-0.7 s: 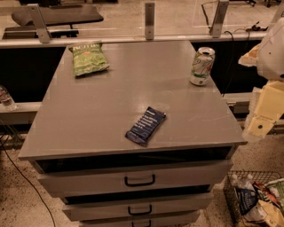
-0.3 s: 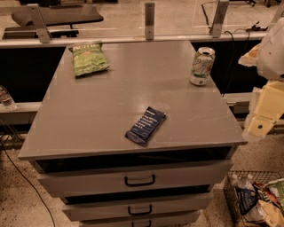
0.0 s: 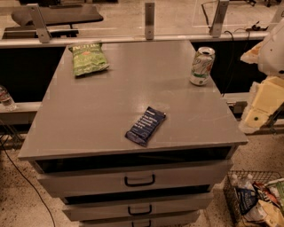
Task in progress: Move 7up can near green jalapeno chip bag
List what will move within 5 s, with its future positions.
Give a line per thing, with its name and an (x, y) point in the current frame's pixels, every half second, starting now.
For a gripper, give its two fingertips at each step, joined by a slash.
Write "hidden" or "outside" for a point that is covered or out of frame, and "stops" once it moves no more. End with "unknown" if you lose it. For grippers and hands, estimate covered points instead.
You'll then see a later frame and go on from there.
7up can: (202, 67) (202, 67) (202, 67) (202, 67) (202, 64) (202, 60) (205, 51) (201, 49) (183, 45) (153, 42) (128, 43)
robot gripper with yellow fingers: (245, 129)/(242, 59) (235, 98)/(248, 45) (222, 84)/(242, 43) (209, 78)/(230, 46) (201, 71)/(219, 47) (195, 63)/(209, 46) (195, 51)/(207, 36) (190, 49)/(204, 35) (171, 45)/(185, 31) (141, 41)/(155, 27) (115, 42)/(130, 29)

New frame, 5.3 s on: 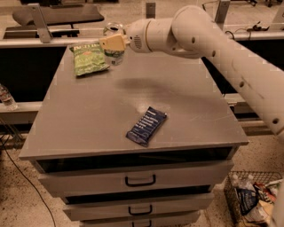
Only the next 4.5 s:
7up can: (114, 44) (108, 45) (110, 48) (114, 50) (117, 52) (125, 60) (138, 63) (137, 61) stops
robot gripper with yellow fingers: (101, 43)/(116, 31) (95, 44)/(110, 33) (98, 47)/(112, 36) (102, 50)/(117, 38) (104, 54)/(122, 39) (107, 61)/(131, 35) (112, 63)/(138, 35) (116, 66)/(143, 39) (125, 64)/(153, 38) (147, 50)/(177, 20)

